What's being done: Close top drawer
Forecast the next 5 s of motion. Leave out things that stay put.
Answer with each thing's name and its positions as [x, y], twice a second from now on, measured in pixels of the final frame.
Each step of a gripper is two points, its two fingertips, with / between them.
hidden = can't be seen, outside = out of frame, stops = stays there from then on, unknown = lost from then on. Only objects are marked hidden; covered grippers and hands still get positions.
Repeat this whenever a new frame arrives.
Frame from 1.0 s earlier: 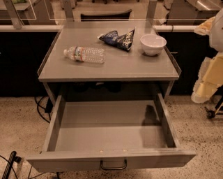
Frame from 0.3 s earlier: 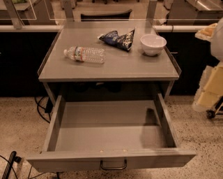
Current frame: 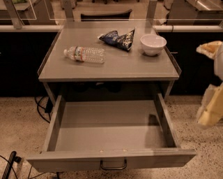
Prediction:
white gripper with yellow fingers: [197, 50]/[200, 125] [182, 84]/[185, 130] [175, 104]/[177, 131] [173, 118]/[174, 130] [170, 128]/[170, 134] [166, 151]/[166, 156] [157, 164]/[158, 169] [150, 167]/[151, 171] [144, 165]/[145, 170] [144, 162]/[145, 172] [144, 155]/[148, 178]

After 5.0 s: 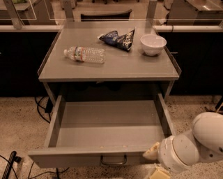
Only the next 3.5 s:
gray top drawer: [111, 127] [110, 117] [110, 112] [110, 108] [110, 104] [110, 101] [110, 99] [109, 97]
white gripper with yellow fingers: [144, 155]/[148, 178] [149, 134]/[150, 178] [146, 125]/[145, 167] [142, 120]/[140, 148] [137, 118]/[137, 124] [136, 111]/[136, 119] [138, 106]/[136, 125] [139, 102]/[137, 130]

